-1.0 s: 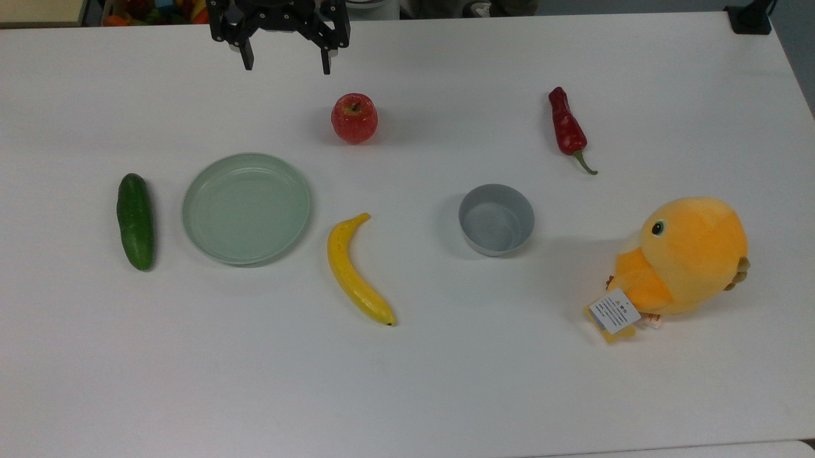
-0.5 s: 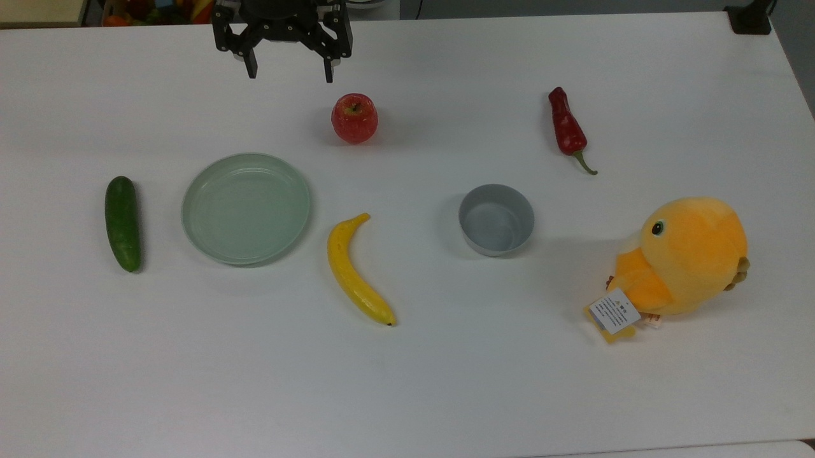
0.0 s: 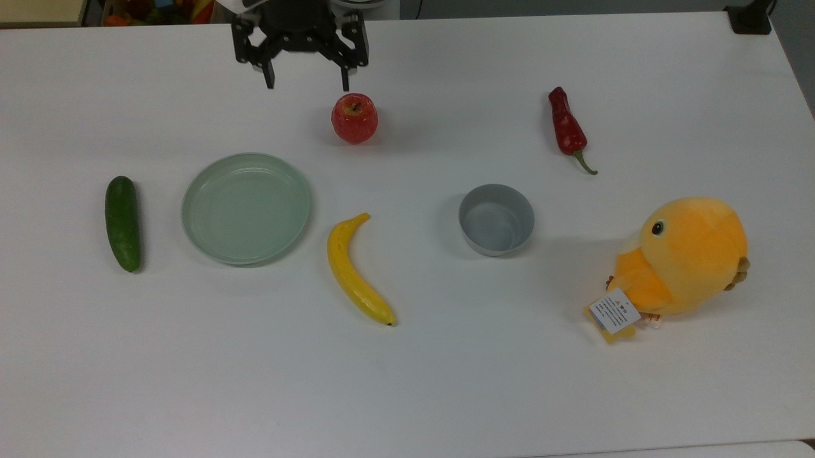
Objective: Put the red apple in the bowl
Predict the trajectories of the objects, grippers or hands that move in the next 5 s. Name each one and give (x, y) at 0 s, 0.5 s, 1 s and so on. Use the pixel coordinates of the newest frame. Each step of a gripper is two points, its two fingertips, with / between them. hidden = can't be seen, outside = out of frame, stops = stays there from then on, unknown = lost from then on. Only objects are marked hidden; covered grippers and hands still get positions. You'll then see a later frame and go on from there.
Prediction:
red apple: (354, 118) (354, 118) (354, 118) (354, 118) (354, 119) (352, 121) (358, 129) (389, 149) (458, 176) (489, 205) (495, 219)
gripper: (274, 84)/(342, 87) (319, 71)/(381, 68) (325, 71)/(381, 67) (329, 95)/(381, 91) (325, 103)/(377, 98) (331, 115)/(370, 111) (331, 119)/(370, 115) (362, 138)/(405, 139) (435, 169)/(479, 171) (470, 191)/(513, 192) (471, 188)/(529, 189)

